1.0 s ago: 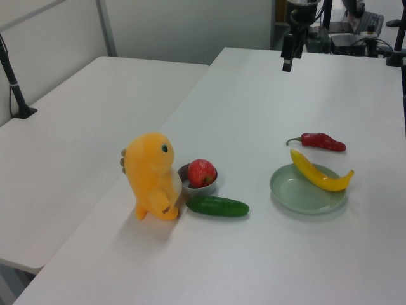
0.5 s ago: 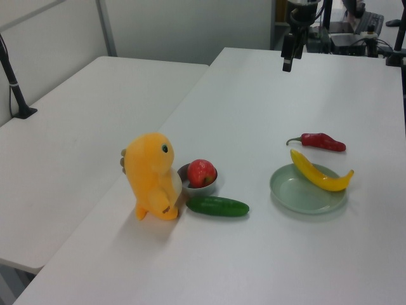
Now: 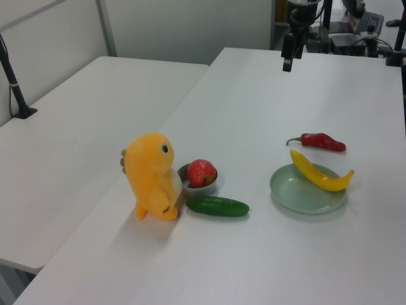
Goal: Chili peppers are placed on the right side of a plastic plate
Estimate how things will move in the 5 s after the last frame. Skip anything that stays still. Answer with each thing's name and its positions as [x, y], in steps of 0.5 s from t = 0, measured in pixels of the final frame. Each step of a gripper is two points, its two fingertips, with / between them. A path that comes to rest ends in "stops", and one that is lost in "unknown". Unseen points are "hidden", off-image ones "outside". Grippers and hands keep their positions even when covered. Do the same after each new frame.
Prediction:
gripper: [297, 59]/[287, 70] [297, 59]/[287, 71] [304, 72]/[295, 84] [326, 92]/[318, 105] [325, 102]/[317, 116] [326, 112]/[319, 127] [328, 118]/[322, 133] [325, 123]/[319, 138] [321, 138]/[318, 149] [320, 142]/[318, 147] [318, 153]/[317, 155]

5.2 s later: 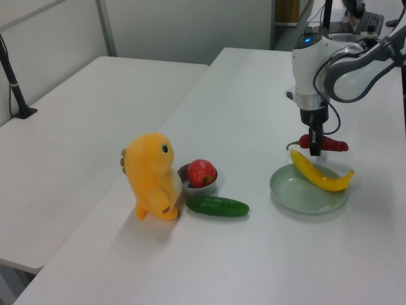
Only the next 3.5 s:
red chili pepper: [320, 144] [316, 153] stops
gripper: [318, 153]/[318, 155] [319, 145]/[317, 156] [317, 143]/[314, 157] [319, 136]/[315, 151] [304, 96]/[298, 112] [298, 72]/[289, 85] [303, 56]/[293, 68] [306, 47]/[295, 59]

